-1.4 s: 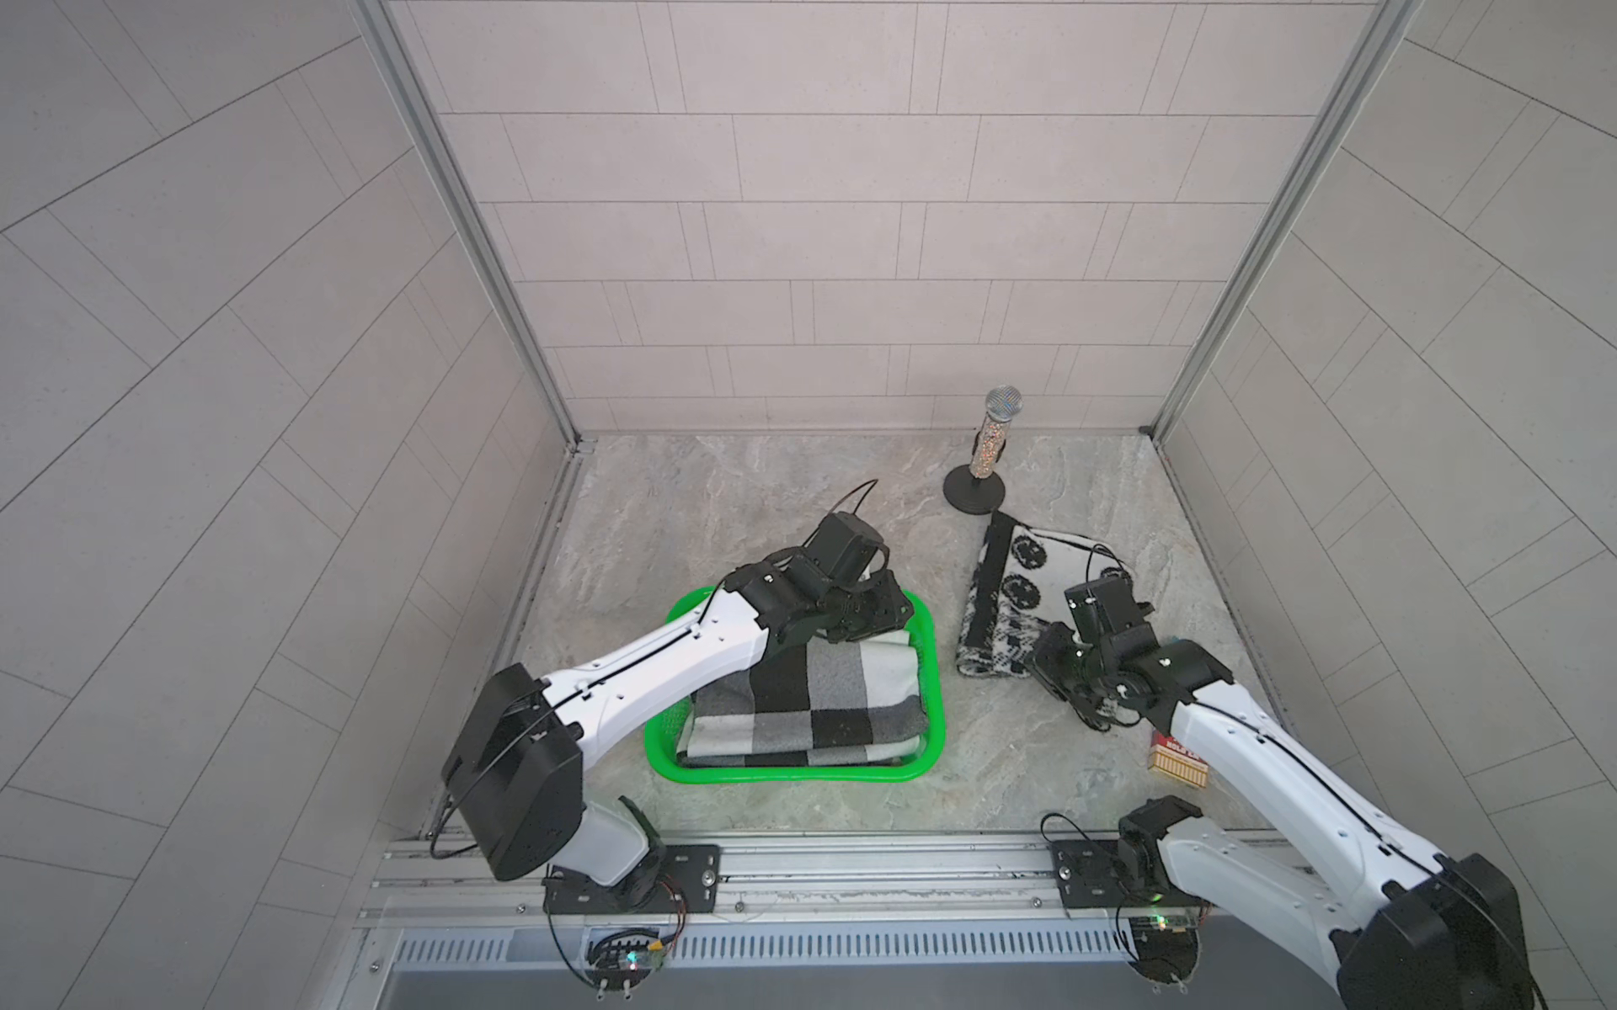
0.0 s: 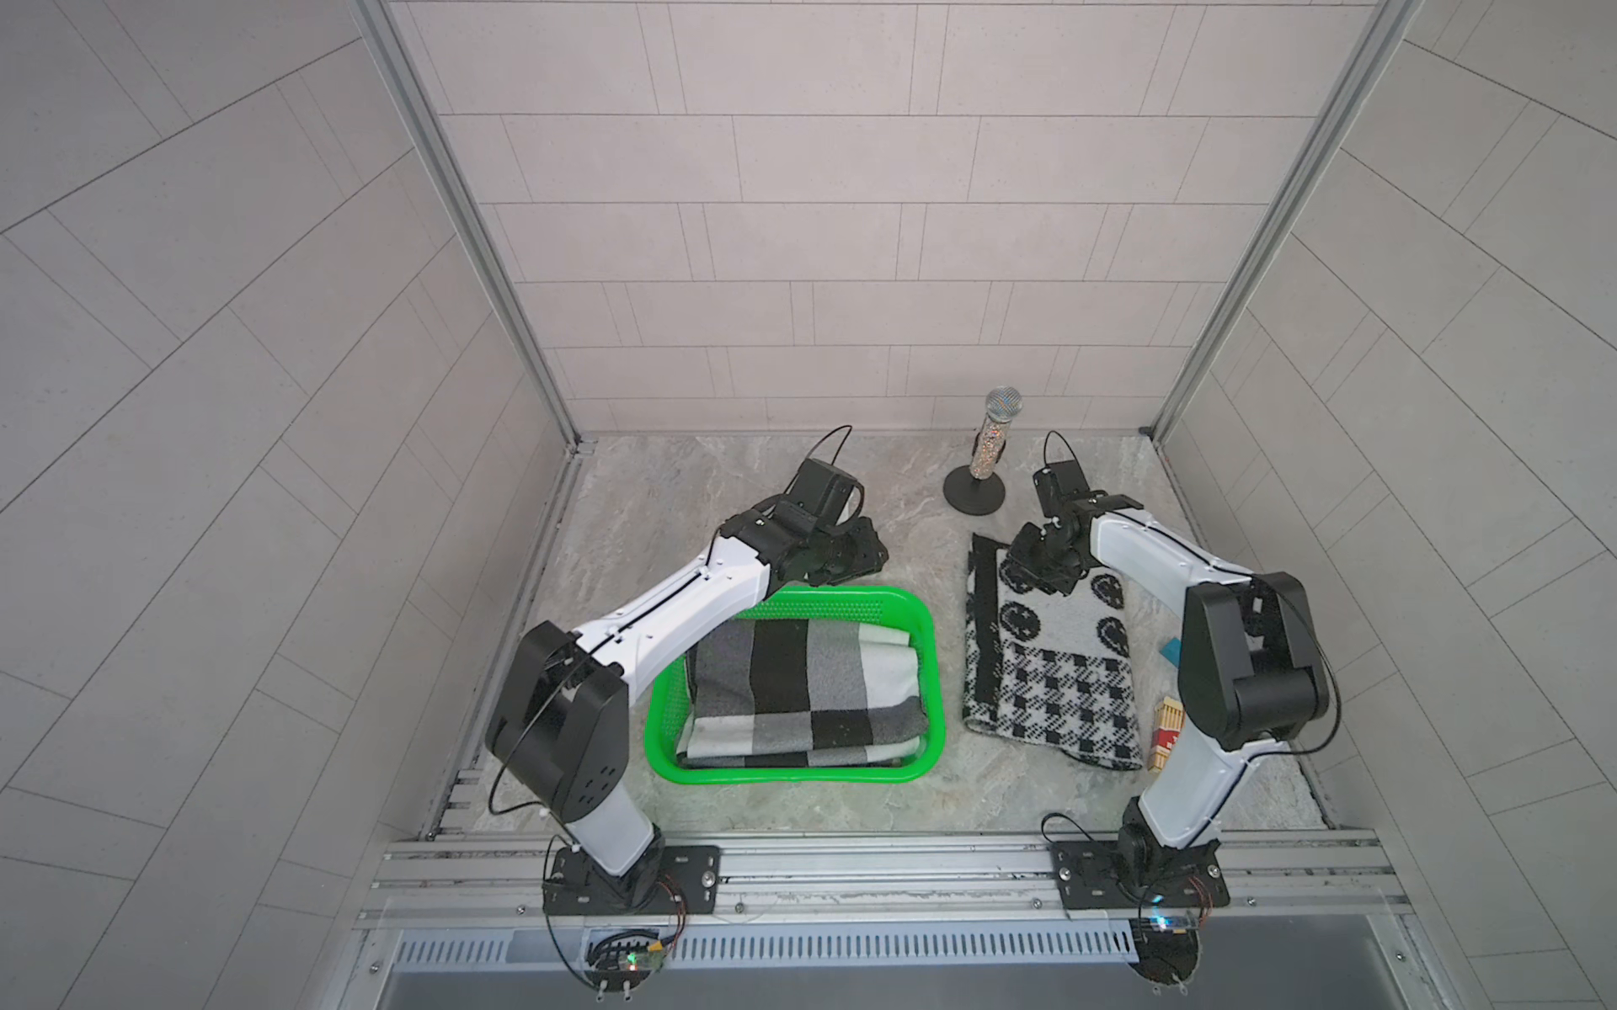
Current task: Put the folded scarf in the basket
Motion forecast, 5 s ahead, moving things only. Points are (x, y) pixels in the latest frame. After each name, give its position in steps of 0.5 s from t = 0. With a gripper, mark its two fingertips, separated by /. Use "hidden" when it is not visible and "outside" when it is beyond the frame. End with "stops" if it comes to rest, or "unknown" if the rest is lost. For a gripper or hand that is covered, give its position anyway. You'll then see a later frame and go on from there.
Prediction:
black and white smiley houndstooth scarf: (1051, 649) (1026, 645) (998, 641) (998, 641) (998, 641) (998, 631) (998, 622) (989, 610) (944, 590) (896, 594) (842, 634)
left gripper: (874, 573)/(887, 553) (868, 557)/(880, 537) (872, 533)/(882, 515) (915, 566)/(930, 545) (930, 573)/(947, 553) (932, 566)/(949, 548) (933, 559)/(951, 542) (924, 551)/(941, 535) (871, 541)/(885, 521) (817, 560)/(830, 538) (762, 622)/(775, 602)
right gripper: (1021, 586)/(1006, 566) (980, 587)/(966, 563) (953, 578)/(940, 553) (1051, 646)/(1064, 621) (1066, 697)/(1079, 669) (1058, 682)/(1071, 656) (1050, 668)/(1063, 642) (1039, 652)/(1052, 626) (1016, 628)/(1031, 599) (980, 625)/(994, 596) (923, 655)/(933, 627)

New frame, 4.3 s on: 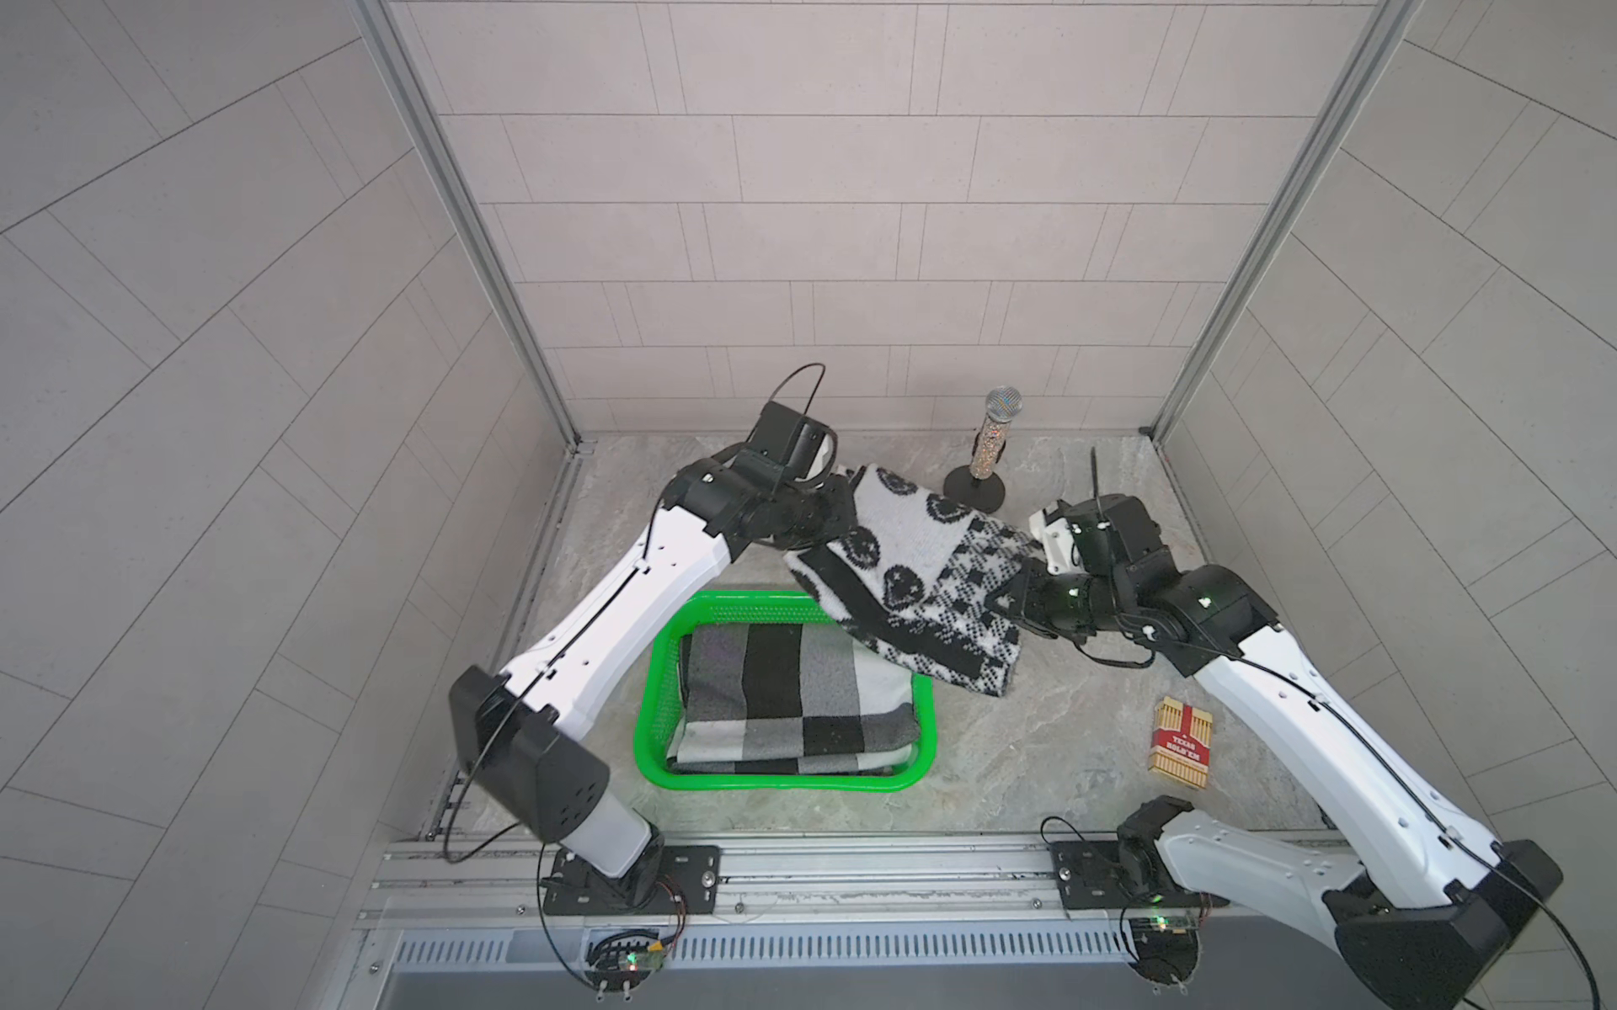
black and white smiley houndstooth scarf: (917, 578) (863, 618) (810, 658) (790, 676) (792, 678) (812, 677) (867, 673) stops
green plastic basket: (786, 689) (786, 689) (786, 689) (786, 689) (787, 689) (809, 687) (865, 683) stops
grey and black checked cloth: (793, 699) (793, 699) (793, 699) (793, 699) (793, 699) (814, 698) (866, 691) stops
left gripper: (839, 535)/(852, 513) (784, 597)/(797, 577) (729, 659)/(742, 641) (706, 693)/(717, 674) (699, 705)/(709, 685) (701, 698)/(711, 678) (714, 672)/(727, 652) (717, 594)/(700, 555) (703, 584)/(637, 576) (692, 586)/(599, 603) (690, 574)/(601, 592)
right gripper: (1003, 614)/(1018, 583) (946, 643)/(957, 615) (889, 672)/(896, 646) (873, 690)/(876, 665) (877, 694)/(881, 669) (899, 681)/(905, 658) (943, 671)/(948, 646) (1031, 611)/(1040, 567) (1065, 589)/(1138, 578) (1072, 582)/(1184, 603) (1063, 584)/(1159, 607)

